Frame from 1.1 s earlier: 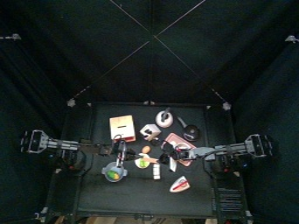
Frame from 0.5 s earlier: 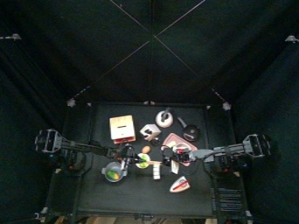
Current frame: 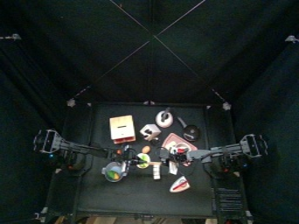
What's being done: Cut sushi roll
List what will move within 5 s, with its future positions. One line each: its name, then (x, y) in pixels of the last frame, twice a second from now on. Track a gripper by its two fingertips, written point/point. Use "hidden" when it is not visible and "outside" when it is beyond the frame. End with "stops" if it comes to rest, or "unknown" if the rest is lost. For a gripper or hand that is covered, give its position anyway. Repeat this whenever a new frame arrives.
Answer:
robot's left gripper: (142, 162)/(141, 166) (143, 165)/(142, 170) stops

